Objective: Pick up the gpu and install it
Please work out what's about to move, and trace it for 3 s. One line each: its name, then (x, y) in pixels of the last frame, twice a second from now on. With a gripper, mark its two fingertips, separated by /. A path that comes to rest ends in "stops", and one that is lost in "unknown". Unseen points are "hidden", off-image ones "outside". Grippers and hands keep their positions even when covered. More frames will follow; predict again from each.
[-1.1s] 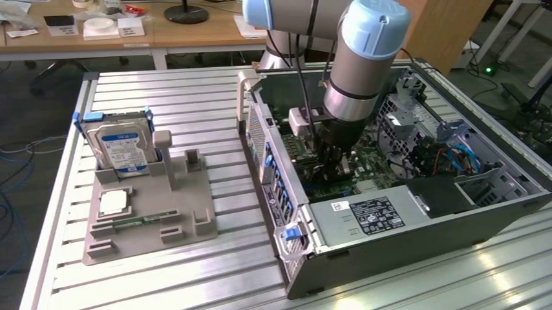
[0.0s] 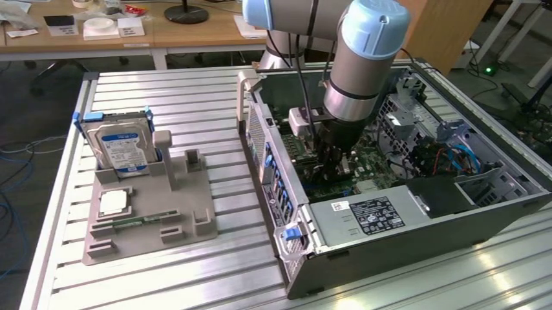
black graphics card: (329, 188) (329, 185) (330, 182) (330, 179) (331, 177) stops
gripper: (319, 176)/(323, 183) (319, 174)/(323, 184) (319, 171)/(325, 184) (321, 167)/(327, 180) (323, 162)/(329, 175) (326, 157)/(332, 169) (327, 158)/(331, 168)

